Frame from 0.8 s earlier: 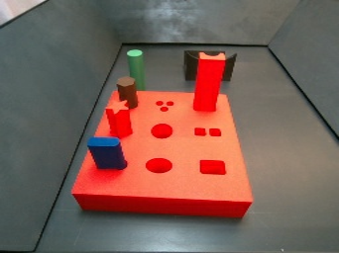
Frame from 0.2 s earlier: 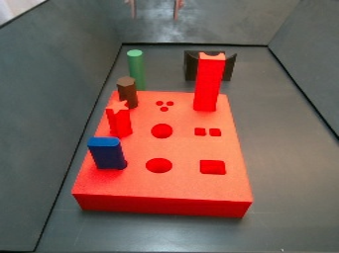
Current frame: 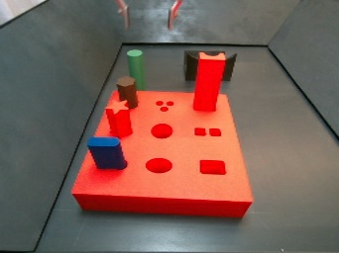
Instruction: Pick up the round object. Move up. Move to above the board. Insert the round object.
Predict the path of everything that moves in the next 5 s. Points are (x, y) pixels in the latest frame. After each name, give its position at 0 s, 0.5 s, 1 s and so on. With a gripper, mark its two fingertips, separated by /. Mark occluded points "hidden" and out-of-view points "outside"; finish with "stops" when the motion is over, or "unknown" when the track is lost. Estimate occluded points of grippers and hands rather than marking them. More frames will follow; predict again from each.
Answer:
green cylinder: (137, 72) (137, 72) (139, 72) (141, 72) (140, 72) (141, 71) (140, 56) (140, 34) (142, 14) hidden hidden
gripper: (168, 30)/(132, 29) (156, 51)/(120, 52) (159, 63)/(122, 63) (153, 72)/(132, 72) (151, 72)/(135, 72) (151, 72)/(135, 72) (150, 58)/(134, 58) (151, 35)/(134, 35) (153, 2)/(134, 2) outside outside

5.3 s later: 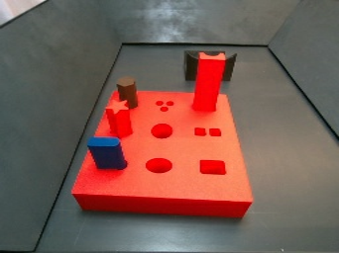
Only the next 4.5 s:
green cylinder: hidden hidden hidden (162, 15) (171, 49) (171, 90) (161, 102) (157, 107) (157, 107) (164, 113)
gripper: outside outside outside outside (192, 56)/(164, 54) (185, 94)/(160, 93) (174, 99)/(149, 98) (172, 108)/(147, 108) (172, 105)/(147, 105) (177, 119)/(155, 118)

